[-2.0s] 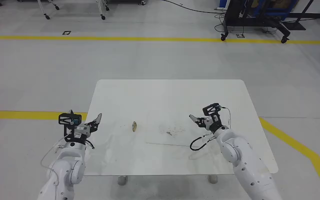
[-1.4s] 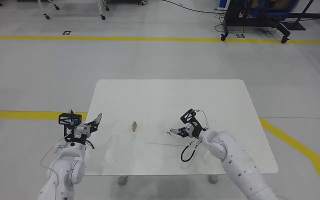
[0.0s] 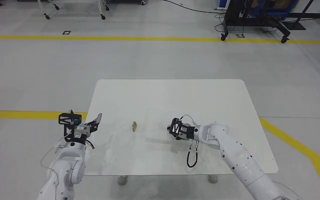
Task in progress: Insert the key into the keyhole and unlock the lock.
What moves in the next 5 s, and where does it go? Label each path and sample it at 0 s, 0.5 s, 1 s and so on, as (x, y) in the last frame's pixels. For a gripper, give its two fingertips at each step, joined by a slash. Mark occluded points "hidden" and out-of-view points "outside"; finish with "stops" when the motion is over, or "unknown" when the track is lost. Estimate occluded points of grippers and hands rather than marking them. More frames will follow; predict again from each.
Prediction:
small silver key: hidden (170, 130) (174, 127) (174, 128) (174, 129) (174, 128) (171, 123) (169, 117) (166, 112) (165, 112) (159, 111)
robot's left gripper: (72, 111)/(104, 115) (73, 111)/(105, 115) (121, 101)/(147, 121) (146, 107)/(162, 131) (146, 109)/(163, 131) (150, 111)/(164, 134) (133, 100)/(157, 119) (133, 99)/(157, 113) (135, 99)/(150, 102) (145, 106)/(153, 105) (152, 110)/(160, 114)
robot's right gripper: (167, 130)/(168, 130) (169, 130)/(169, 130) (172, 126)/(172, 126) (178, 121)/(178, 121) (175, 127)/(175, 127) (174, 127)/(175, 127) (178, 122)/(178, 122) (169, 114)/(169, 114) (167, 109)/(167, 108) (168, 107)/(168, 107) (159, 107)/(159, 107)

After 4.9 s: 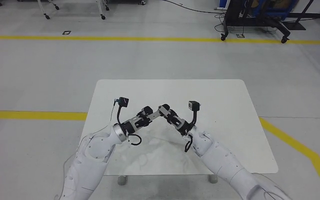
robot's left gripper: (152, 110)/(159, 114) (156, 111)/(159, 112) (157, 112)/(158, 112) (157, 112)/(158, 112) (154, 109)/(155, 109) (154, 109)/(156, 110) (158, 113)/(158, 113) (154, 109)/(154, 109) (153, 109)/(159, 114) (146, 107)/(163, 126) (147, 105)/(157, 115)

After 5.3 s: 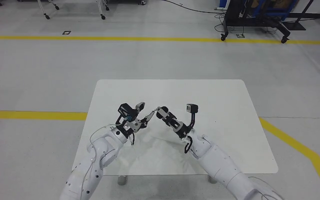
small silver key: (157, 109) (157, 109) (157, 109) (157, 109) (157, 109) (157, 109) (157, 109) (157, 109) (156, 109) (152, 104) (154, 112)
robot's left gripper: (144, 103)/(155, 113) (142, 101)/(155, 113) (133, 100)/(148, 106) (144, 107)/(147, 104) (152, 109)/(155, 110) (154, 111)/(157, 112) (155, 111)/(156, 111) (155, 110)/(155, 110) (154, 110)/(154, 110) (149, 104)/(149, 104) (153, 115)/(153, 115)
robot's right gripper: (159, 109)/(159, 109) (159, 109)/(159, 109) (159, 109)/(159, 109) (159, 109)/(159, 109) (159, 109)/(159, 109) (159, 109)/(159, 109) (159, 109)/(159, 109) (159, 109)/(159, 109) (159, 109)/(158, 108) (163, 113)/(159, 109) (164, 122)/(161, 116)

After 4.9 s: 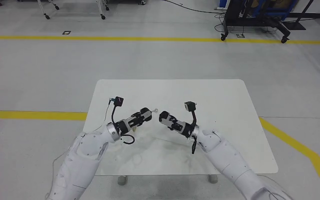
small silver key: (154, 111) (157, 122) (159, 128) (160, 128) (164, 126) (172, 121) stops
robot's left gripper: (152, 112)/(152, 112) (156, 125)/(156, 125) (158, 129)/(158, 129) (159, 129)/(159, 129) (151, 122)/(155, 125) (130, 109)/(146, 120) (127, 115)/(145, 135) (130, 119)/(142, 130) (136, 122)/(140, 126) (138, 124)/(139, 124) (137, 127)/(138, 127)
robot's right gripper: (162, 121)/(160, 115) (163, 130)/(161, 128) (160, 131)/(158, 130) (159, 131)/(159, 131) (163, 128)/(163, 128) (172, 123)/(172, 122) stops

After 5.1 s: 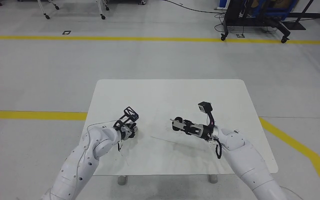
small silver key: (173, 120) (173, 120) (171, 119) (161, 116) (153, 112) (157, 107) (161, 102) (160, 105) (161, 105) (156, 112) (151, 118)
brass padlock: (134, 127) (130, 128) (142, 111) (147, 108) (149, 109) (153, 115) (158, 122) (152, 120) (148, 116) (143, 114) (142, 112)
robot's left gripper: (137, 128)/(137, 128) (132, 129)/(132, 129) (143, 107)/(143, 107) (145, 105)/(145, 105) (147, 106)/(147, 105) (154, 111)/(154, 111) (161, 126)/(161, 126) (154, 115)/(154, 115) (150, 111)/(150, 111) (144, 110)/(144, 109) (142, 107)/(142, 107)
robot's right gripper: (172, 123)/(172, 122) (172, 123)/(172, 122) (172, 123)/(172, 122) (158, 117)/(158, 117) (150, 113)/(150, 113) (160, 102)/(160, 102) (162, 102)/(162, 102) (159, 107)/(159, 107) (161, 106)/(161, 106) (156, 113)/(155, 113) (150, 121)/(150, 121)

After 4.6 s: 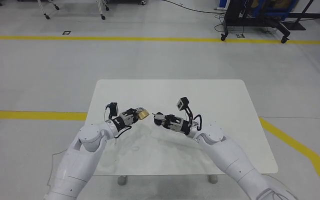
small silver key: (155, 114) (150, 119) (147, 118) (145, 114) (144, 112) (142, 111) (141, 111) (141, 111) (142, 110) (142, 109) (143, 106)
brass padlock: (142, 113) (142, 111) (141, 110) (139, 107) (139, 106) (139, 106) (137, 107) (136, 109) (137, 109) (137, 109) (137, 106)
robot's left gripper: (144, 109)/(144, 109) (143, 107)/(143, 107) (143, 106)/(143, 106) (138, 102)/(138, 102) (139, 103)/(139, 102) (140, 104)/(140, 103) (136, 102)/(136, 102) (138, 106)/(138, 106) (140, 107)/(140, 106) (141, 107)/(141, 106) (138, 101)/(138, 100)
robot's right gripper: (154, 116)/(154, 116) (149, 122)/(149, 122) (146, 120)/(146, 120) (145, 114)/(145, 115) (144, 112)/(144, 112) (142, 111)/(142, 111) (145, 110)/(147, 117) (159, 100)/(150, 104) (144, 107)/(140, 109) (141, 110)/(141, 110) (146, 105)/(145, 107)

